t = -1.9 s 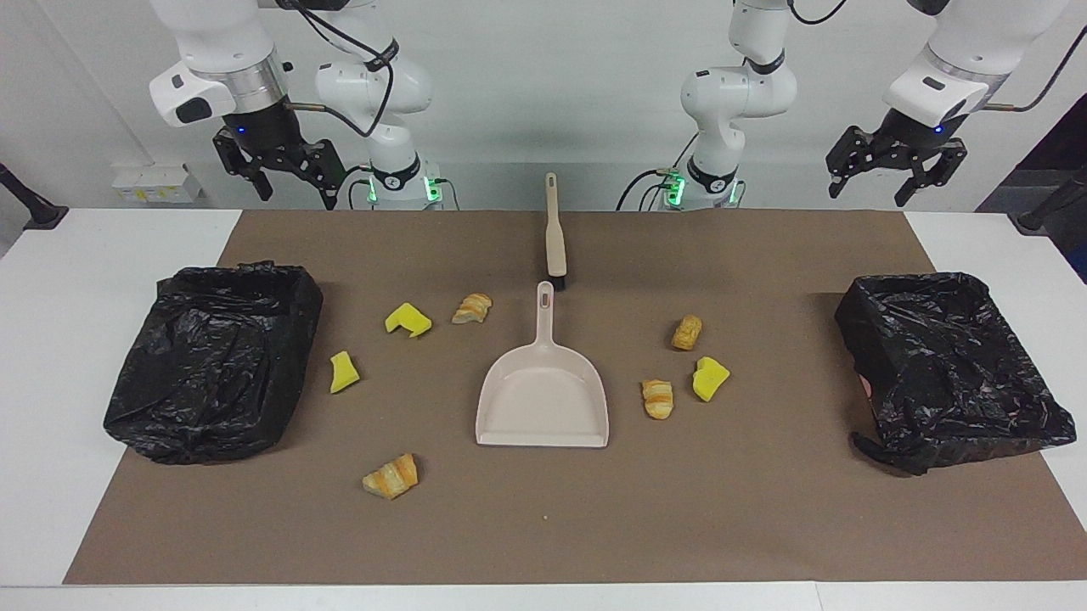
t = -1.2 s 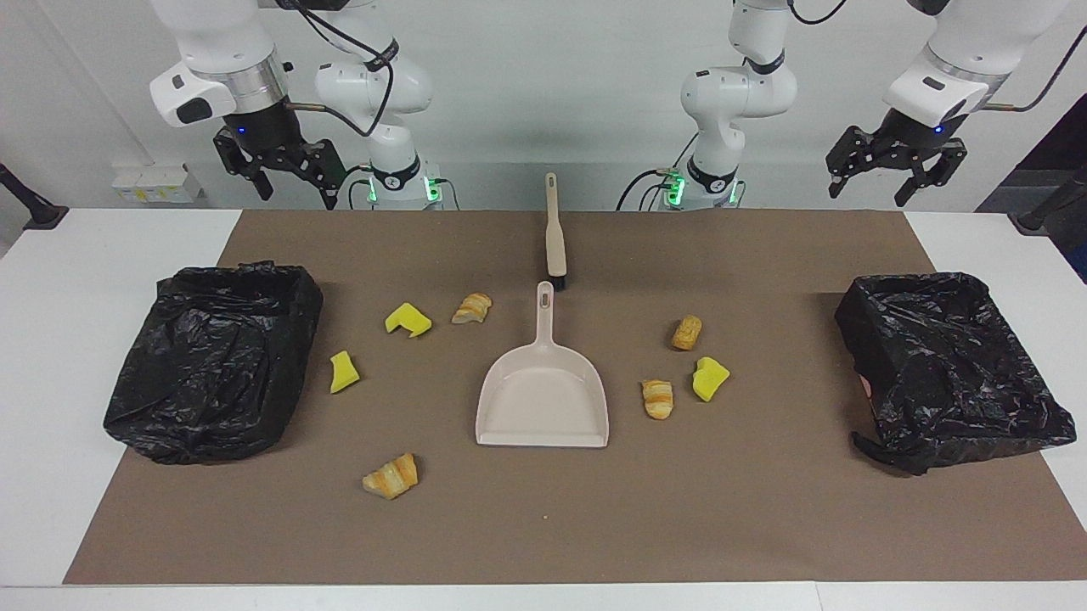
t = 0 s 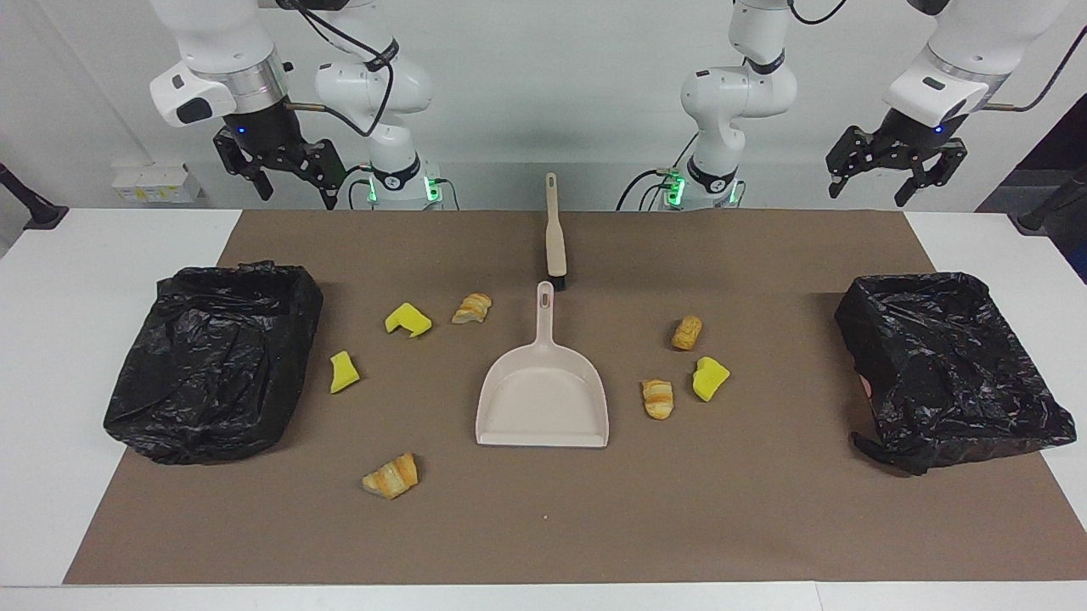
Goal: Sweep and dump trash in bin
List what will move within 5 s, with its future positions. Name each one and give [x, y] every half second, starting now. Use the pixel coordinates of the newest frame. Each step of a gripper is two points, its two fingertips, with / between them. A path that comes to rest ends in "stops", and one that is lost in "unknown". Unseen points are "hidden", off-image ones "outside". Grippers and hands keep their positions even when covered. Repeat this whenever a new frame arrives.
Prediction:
robot's left gripper: [836, 194]/[898, 201] [836, 194]/[898, 201] [836, 194]/[898, 201] [836, 194]/[898, 201] [836, 194]/[898, 201] [836, 194]/[898, 201] [836, 194]/[898, 201] [836, 194]/[898, 201] [835, 194]/[896, 201] [803, 191]/[863, 201] [685, 176]/[737, 179]
robot's right gripper: [270, 196]/[329, 205] [270, 196]/[329, 205] [270, 196]/[329, 205] [270, 196]/[329, 205] [270, 196]/[329, 205] [270, 196]/[329, 205] [269, 196]/[329, 205] [269, 196]/[328, 205] [275, 196]/[335, 205] [327, 231]/[387, 237] [394, 284]/[451, 290]

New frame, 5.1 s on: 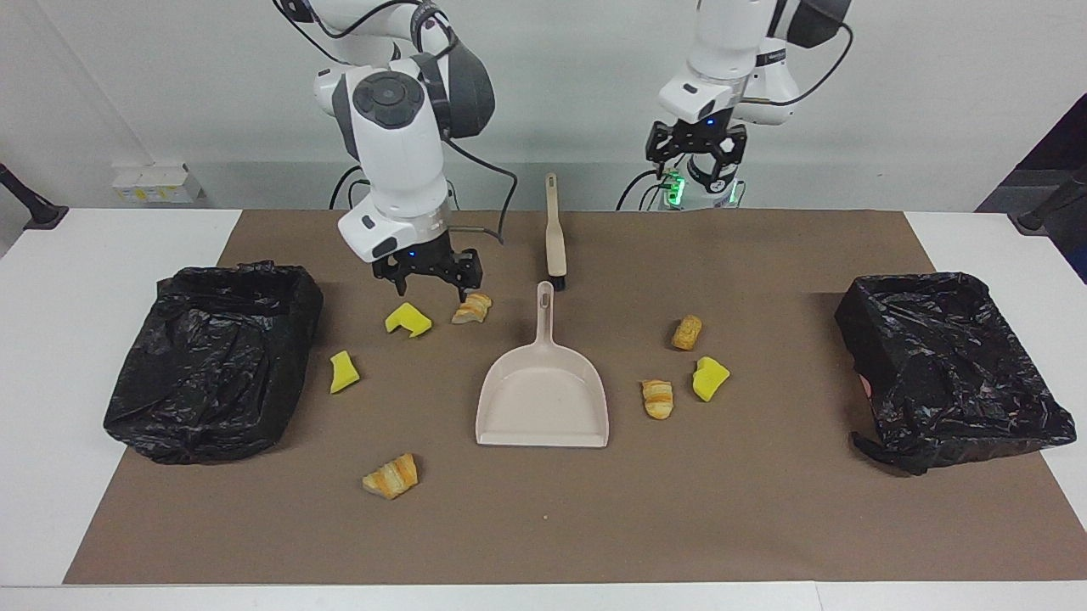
beige hand brush: [555, 234] [555, 234] hidden hidden hidden hidden [615, 250] [710, 289] [741, 309] [701, 311] [652, 323]
brown bread roll: [686, 331] [686, 331] [686, 331] [686, 331] [686, 331] [686, 331] [686, 331] [686, 331] [685, 331] [674, 333] [629, 350]
striped croissant piece: [657, 399] [657, 399] [657, 399] [657, 399] [657, 399] [657, 399] [657, 399] [657, 399] [657, 399] [654, 401] [630, 413]
yellow sponge piece: [710, 377] [710, 377] [710, 377] [710, 377] [710, 377] [710, 377] [710, 377] [710, 377] [708, 377] [696, 382] [664, 402]
robot's left gripper: [656, 178]/[706, 179] [563, 191]/[606, 193] [534, 209]/[573, 211] [533, 204]/[571, 206] [537, 210]/[565, 211] [550, 213]/[560, 214] [602, 215]/[613, 215] [686, 250]/[697, 248] [722, 285]/[732, 282] [678, 282]/[689, 280] [628, 296]/[639, 294]
robot's right gripper: [408, 295]/[463, 301] [455, 323]/[507, 328] [507, 327]/[556, 331] [522, 334]/[568, 337] [530, 337]/[554, 339] [532, 339]/[548, 340] [525, 344]/[540, 340] [515, 353]/[527, 344] [498, 364]/[504, 351] [491, 369]/[494, 355] [490, 371]/[492, 357]

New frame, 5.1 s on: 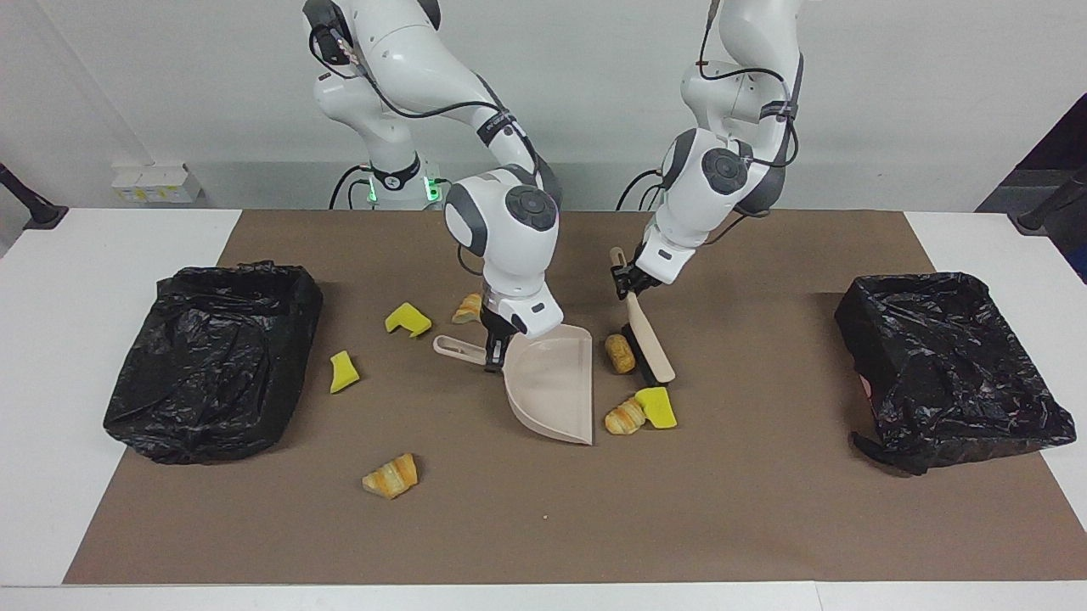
beige hand brush: [642, 326] [608, 326] [607, 332] [658, 364] [637, 369] [609, 349] [607, 333] [659, 367] [639, 372] [601, 357] [607, 329]
brown bread roll: [620, 353] [594, 362] hidden [596, 358] [590, 354] [580, 347] stops
striped croissant piece: [625, 416] [611, 429] [608, 429] [608, 429] [605, 427] [602, 423] [603, 418] [603, 420] [589, 417] [569, 409] [559, 394]
yellow sponge piece: [657, 406] [632, 406] [616, 395] [615, 394] [602, 391] [574, 384] [553, 381] [550, 380] [550, 380] [544, 378] [523, 368]
robot's left gripper: [621, 297]/[631, 296] [587, 291]/[598, 291] [580, 287]/[592, 288] [654, 324]/[667, 326] [639, 333]/[651, 335] [591, 303]/[603, 306] [588, 286]/[600, 289] [661, 319]/[674, 321] [645, 341]/[658, 344] [598, 310]/[610, 313] [593, 289]/[605, 288]

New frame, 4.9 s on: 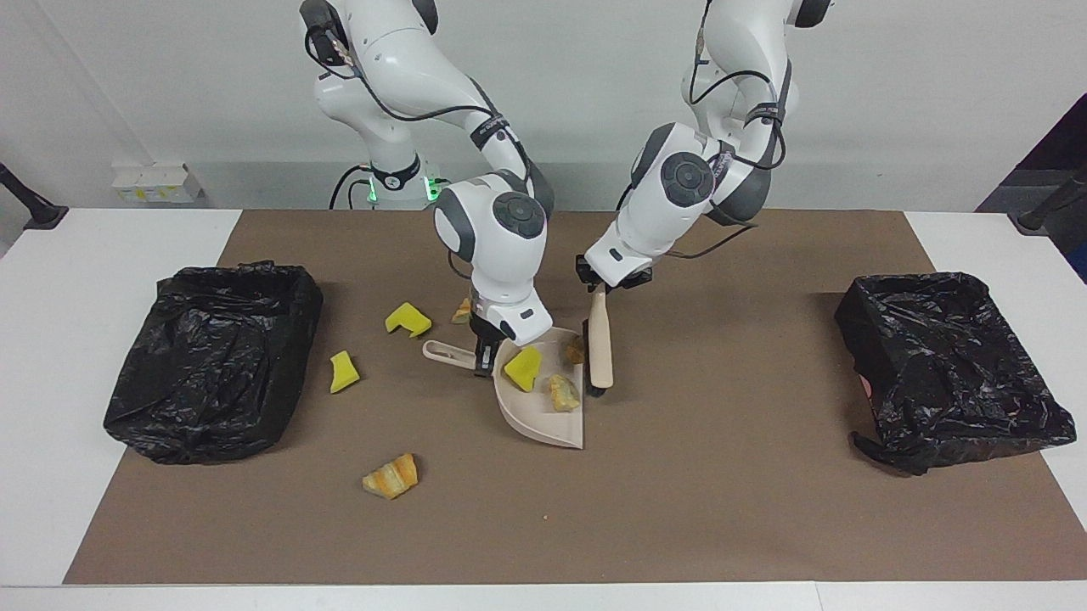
beige dustpan: [532, 384] [530, 384] [527, 384] [527, 384] [517, 388] [493, 394] [432, 368] [343, 335] [240, 305] [179, 299] [163, 313]
beige hand brush: [600, 334] [629, 312] [598, 317] [596, 317] [618, 268] [586, 249] [582, 264] [590, 276] stops
brown bread roll: [576, 350] [586, 351] [569, 357] [562, 360] [555, 362] [536, 370] [483, 345] [398, 311] [296, 279] [240, 276] [244, 303]
striped croissant piece: [560, 394] [556, 395] [551, 395] [550, 395] [540, 398] [518, 406] [457, 382] [369, 348] [262, 317] [209, 309] [201, 327]
yellow sponge piece: [523, 368] [522, 368] [516, 371] [515, 372] [506, 374] [485, 381] [428, 354] [342, 322] [240, 293] [180, 287] [168, 299]
robot's left gripper: [591, 290]/[603, 291] [601, 280]/[611, 275] [575, 282]/[586, 281] [578, 280]/[589, 279] [604, 226]/[616, 225] [572, 216]/[583, 215] [567, 232]/[578, 231] [576, 247]/[587, 246] [573, 253]/[603, 249] [627, 275]/[671, 272] [713, 274]/[762, 275]
robot's right gripper: [480, 375]/[482, 361] [478, 376]/[480, 362] [473, 383]/[474, 369] [472, 384]/[473, 369] [466, 386]/[467, 372] [438, 393]/[441, 379] [375, 366]/[380, 352] [288, 329]/[295, 315] [165, 298]/[174, 285] [103, 286]/[113, 274] [83, 291]/[94, 277]

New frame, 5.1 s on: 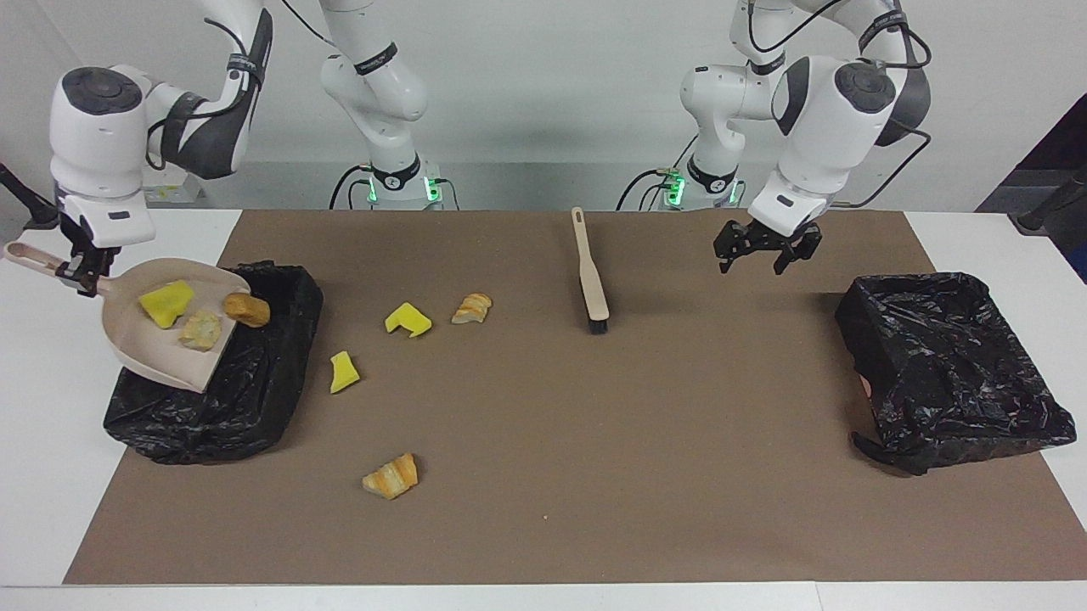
beige dustpan: [161, 316] [152, 321] [147, 307] [157, 307] [160, 306] [179, 305] [160, 300] [184, 312] [151, 291] [165, 299] [124, 270]
brown bread roll: [246, 309] [273, 316] stops
striped croissant piece: [200, 331] [206, 347] [238, 365] stops
yellow sponge piece: [166, 302] [189, 315] [191, 304] [201, 309] [204, 304] [220, 304] [207, 302] [235, 315] [210, 294] [221, 301] [200, 336]
robot's left gripper: [726, 270]/[776, 271] [779, 243]/[833, 244] [799, 219]/[855, 221] [800, 221]/[857, 222] [804, 213]/[861, 215] stops
robot's right gripper: [87, 293]/[97, 280] [77, 286]/[88, 272] [82, 262]/[93, 249] [104, 254]/[114, 241] [110, 258]/[120, 246] [133, 267]/[139, 253] [116, 256]/[123, 243] [135, 269]/[143, 256] [104, 250]/[112, 235] [108, 258]/[116, 243] [66, 219]/[77, 205]

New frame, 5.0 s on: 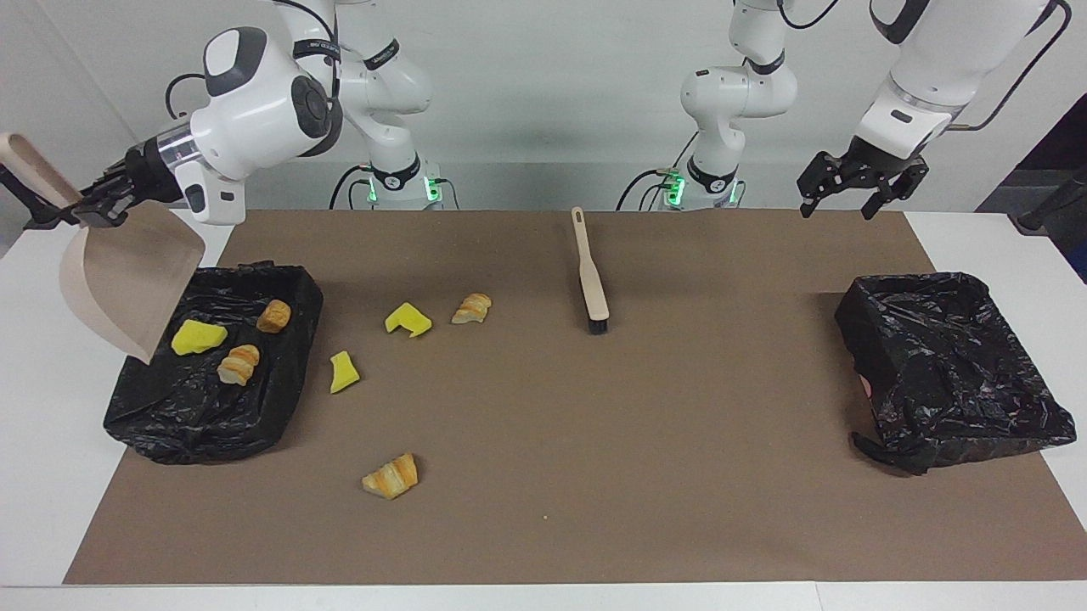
beige dustpan: [122, 268] [181, 290] [279, 340] [404, 398] [505, 440] [583, 427] [608, 414] stops
robot's right gripper: [65, 218]/[76, 204] [115, 242]/[128, 229] [216, 285]/[233, 276] [351, 342]/[369, 335] [457, 384]/[475, 380] [569, 366]/[586, 365] [592, 358]/[609, 359] [596, 358]/[613, 359] [583, 354]/[618, 355] [566, 286]/[619, 287] [568, 237]/[613, 234]

